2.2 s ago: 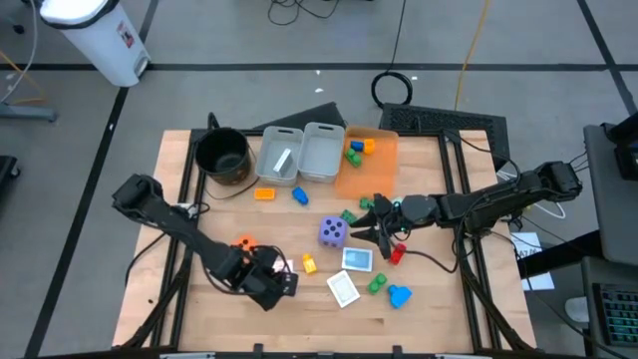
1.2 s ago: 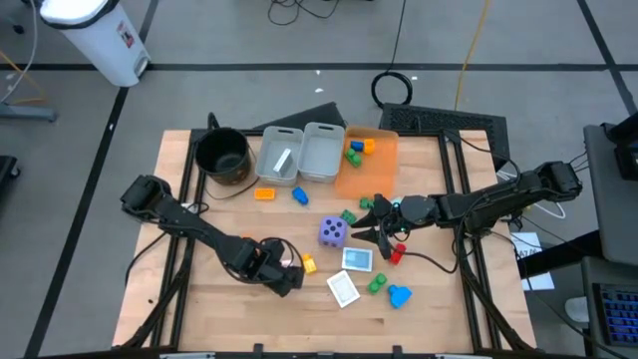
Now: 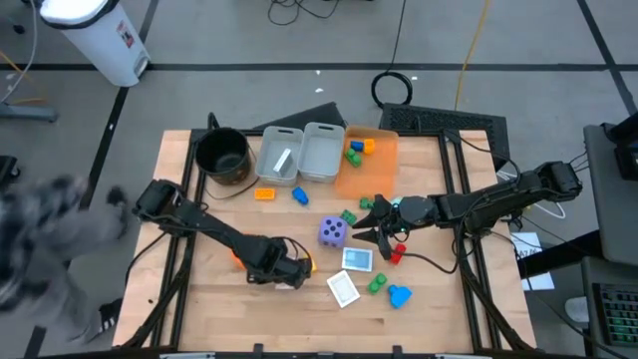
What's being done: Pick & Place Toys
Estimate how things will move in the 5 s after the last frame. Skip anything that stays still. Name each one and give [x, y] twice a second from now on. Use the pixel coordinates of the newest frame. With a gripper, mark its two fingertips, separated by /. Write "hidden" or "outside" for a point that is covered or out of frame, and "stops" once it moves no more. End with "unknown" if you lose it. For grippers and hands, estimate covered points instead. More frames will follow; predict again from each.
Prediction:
pink card box: [285, 276] [286, 276] [287, 276] [287, 276] [286, 276] [285, 276] [283, 276] [283, 277] [290, 277] [302, 271] [315, 252]
robot's left gripper: [274, 280]/[298, 277] [270, 276]/[294, 274] [274, 273]/[298, 271] [276, 276]/[300, 275] [270, 271]/[294, 272] [269, 269]/[293, 271] [270, 269]/[292, 271] [270, 270]/[291, 273] [277, 271]/[297, 276] [292, 264]/[310, 271] [318, 245]/[333, 256]
robot's right gripper: [352, 236]/[352, 229] [352, 236]/[352, 229] [352, 236]/[352, 229] [352, 236]/[352, 229] [352, 236]/[352, 229] [352, 236]/[352, 229] [352, 236]/[352, 229] [352, 236]/[352, 229] [352, 236]/[352, 229] [352, 236]/[352, 229] [354, 223]/[353, 216]

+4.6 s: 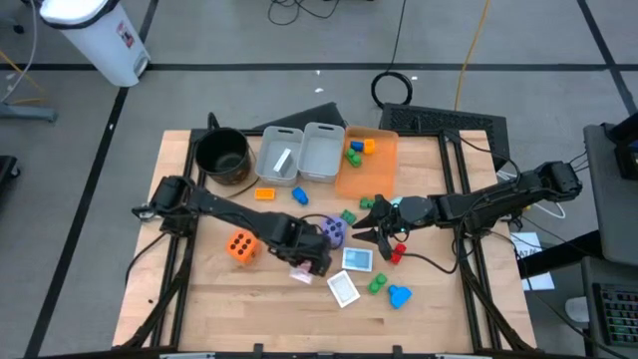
pink card box: [304, 269] [318, 247] [323, 214] [320, 201] [318, 192] [317, 190] [317, 190] [315, 190] [314, 190] [312, 190] [321, 187]
robot's left gripper: [297, 261]/[316, 269] [318, 238]/[333, 251] [321, 195]/[332, 213] [314, 179]/[321, 202] [310, 179]/[316, 203] [308, 178]/[313, 202] [308, 178]/[312, 202] [309, 180]/[313, 205] [309, 179]/[313, 205] [301, 178]/[306, 205] [276, 145]/[290, 167]
robot's right gripper: [352, 236]/[352, 229] [357, 217]/[356, 210] [363, 192]/[364, 190] [352, 181]/[348, 182] [337, 190]/[336, 190] [328, 188]/[328, 188] [324, 188]/[324, 188] [319, 194]/[320, 194] [319, 193]/[319, 193] [320, 194]/[320, 194] [326, 193]/[326, 192]

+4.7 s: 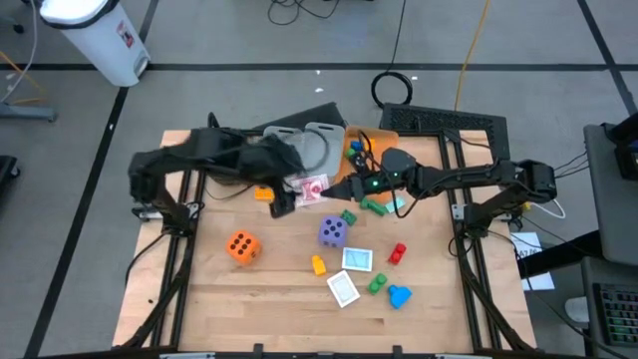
pink card box: [311, 189] [327, 185] [343, 180] [349, 178] [341, 176] [335, 171] stops
robot's left gripper: [292, 167]/[300, 194] [277, 145]/[293, 164] [312, 163]/[325, 177] [330, 172]/[332, 178] [329, 167]/[331, 173] [330, 172]/[331, 179] [331, 175]/[331, 181] stops
robot's right gripper: [321, 193]/[321, 192] [331, 188]/[331, 187] [354, 185]/[354, 183] [359, 183]/[359, 181] [353, 181]/[353, 179] [343, 176]/[343, 175] [344, 177]/[343, 175] [344, 178]/[344, 176] [344, 178]/[344, 176] [345, 178]/[343, 175] [345, 176]/[343, 171]

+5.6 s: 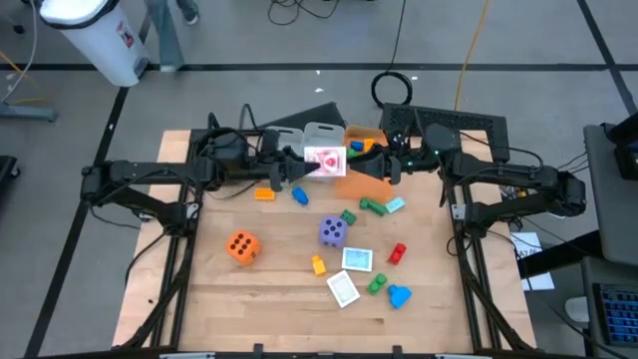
pink card box: [325, 162] [300, 138] [287, 136] [276, 128] [276, 132] [277, 137] [279, 141] hidden hidden hidden hidden
robot's left gripper: [321, 163]/[321, 165] [297, 140]/[297, 142] [283, 138]/[286, 139] [273, 131]/[276, 131] [274, 130]/[278, 131] [274, 139]/[279, 140] [271, 146]/[276, 148] [273, 152]/[278, 154] stops
robot's right gripper: [351, 165]/[348, 161] [358, 153]/[354, 149] [355, 157]/[354, 152] [354, 160]/[354, 154] [354, 169]/[356, 164] [354, 175]/[356, 172] stops

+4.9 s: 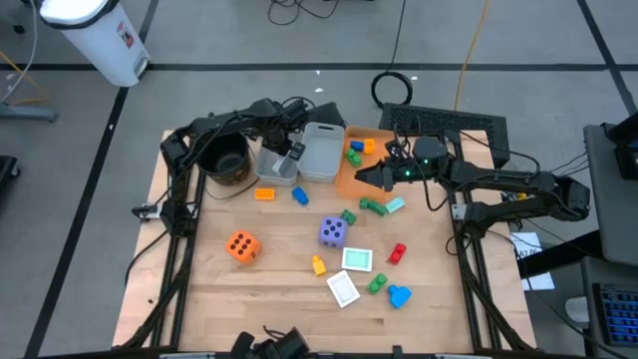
robot's left gripper: [277, 153]/[281, 155] [275, 152]/[282, 155] [270, 143]/[281, 147] [285, 130]/[295, 132] [333, 134]/[338, 140] [342, 176]/[342, 182] [343, 188]/[343, 195] [322, 189]/[321, 200] [313, 189]/[312, 201] [313, 179]/[315, 190] [312, 175]/[315, 186]
robot's right gripper: [354, 176]/[356, 173] [354, 176]/[356, 173] [354, 175]/[356, 173] [354, 175]/[356, 173] [354, 175]/[356, 174] [353, 195]/[353, 191] [353, 219]/[352, 213] [361, 235]/[361, 226] [387, 227]/[393, 220] [380, 217]/[388, 207] [378, 214]/[386, 205]

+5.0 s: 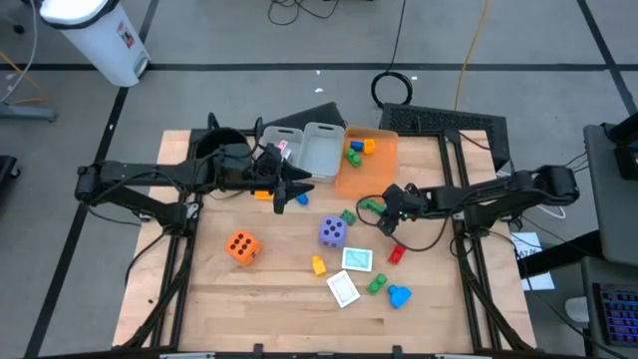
large green toy block: [377, 207] [377, 207] [377, 208] [375, 214] [367, 216] [354, 214] [354, 214] [353, 214] [352, 213] [350, 211] [347, 209]
robot's left gripper: [312, 175]/[315, 186] [312, 176]/[315, 187] [312, 177]/[314, 188] [312, 177]/[314, 188] [314, 185]/[314, 195] [329, 199]/[328, 206] [343, 198]/[342, 205] [347, 200]/[346, 207] stops
robot's right gripper: [378, 214]/[386, 205] [376, 217]/[382, 211] [377, 217]/[380, 214] [378, 222]/[381, 219] [365, 221]/[366, 218] [358, 224]/[358, 221] [356, 224]/[356, 221] [356, 222]/[356, 219] [356, 219]/[355, 216] [354, 217]/[354, 214] [349, 215]/[348, 212]

